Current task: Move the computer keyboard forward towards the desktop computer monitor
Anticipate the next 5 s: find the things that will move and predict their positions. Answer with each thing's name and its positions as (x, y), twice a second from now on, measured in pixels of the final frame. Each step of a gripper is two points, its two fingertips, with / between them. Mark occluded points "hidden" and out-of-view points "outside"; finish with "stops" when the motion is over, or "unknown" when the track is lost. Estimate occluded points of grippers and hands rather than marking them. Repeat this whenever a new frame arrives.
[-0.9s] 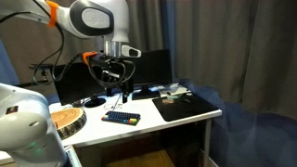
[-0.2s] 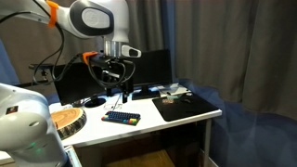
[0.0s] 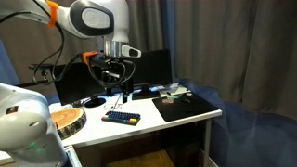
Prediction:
gripper: (125, 102)/(111, 97) (125, 97)/(110, 95) (125, 99)/(113, 99) (126, 106)/(114, 106) (125, 111)/(113, 110) (121, 122)/(113, 120) (123, 124)/(122, 123) (128, 124)/(128, 124) (130, 125)/(130, 125) (133, 123)/(133, 123) (137, 119)/(137, 119)

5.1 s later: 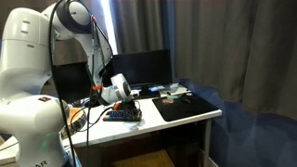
gripper: (137, 119)/(137, 119) (137, 119)/(137, 119) (136, 119)/(136, 119) (136, 120)/(136, 120) (136, 120)/(136, 120) (136, 120)/(136, 120) (137, 119)/(136, 119) (137, 118)/(137, 118) (139, 115)/(139, 115) (140, 113)/(140, 113) (139, 110)/(139, 110)

